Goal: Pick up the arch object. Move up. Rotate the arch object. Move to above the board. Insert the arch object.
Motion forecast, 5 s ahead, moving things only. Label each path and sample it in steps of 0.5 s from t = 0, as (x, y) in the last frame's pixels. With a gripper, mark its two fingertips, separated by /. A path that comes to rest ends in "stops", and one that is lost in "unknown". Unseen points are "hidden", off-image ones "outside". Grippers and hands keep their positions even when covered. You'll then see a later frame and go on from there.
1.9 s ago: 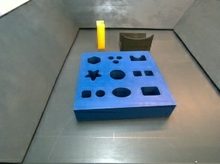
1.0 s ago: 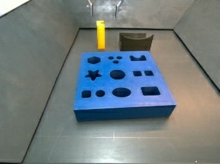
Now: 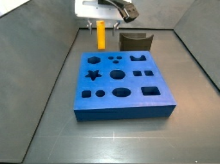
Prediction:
yellow arch block: (101, 35) (103, 34) (103, 33) (103, 28) (99, 20) (93, 12) (89, 5) (87, 3) (88, 8) (89, 17) (90, 25)
gripper: (113, 36)/(93, 35) (107, 35)/(98, 34) (107, 35)/(98, 34) (106, 30)/(97, 30) (104, 21)/(94, 21) (97, 11)/(87, 10) outside outside (93, 7)/(82, 7) (94, 18)/(83, 18) (94, 28)/(85, 27)

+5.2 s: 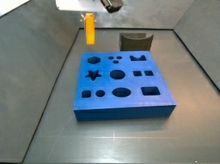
yellow arch block: (90, 29) (90, 35) (90, 37) stops
gripper: (94, 31)/(85, 31) (99, 37)/(81, 37) (101, 30)/(79, 30) (100, 19)/(78, 18) (99, 19)/(78, 16) (97, 20)/(80, 15) (94, 21)/(83, 14) (91, 21)/(86, 14) (88, 22)/(89, 13) (88, 28)/(89, 19) (89, 37)/(90, 28)

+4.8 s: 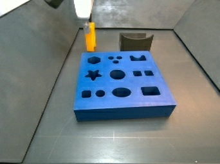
yellow arch block: (90, 37) (90, 36) (91, 29) (91, 17) (92, 9) hidden hidden hidden hidden hidden hidden
gripper: (88, 33)/(90, 24) (89, 39)/(90, 33) (90, 30)/(91, 26) (91, 17)/(92, 14) (92, 4)/(92, 1) outside outside outside outside outside outside

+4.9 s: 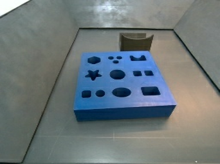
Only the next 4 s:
yellow arch block: hidden hidden (120, 4) (126, 16) (132, 32) (138, 41) (142, 42) (142, 43) (142, 45)
gripper: outside outside outside (136, 12)/(121, 11) (139, 33)/(126, 33) (147, 40)/(134, 40) (152, 43)/(140, 43) (144, 43)/(132, 43) (148, 43)/(136, 44)

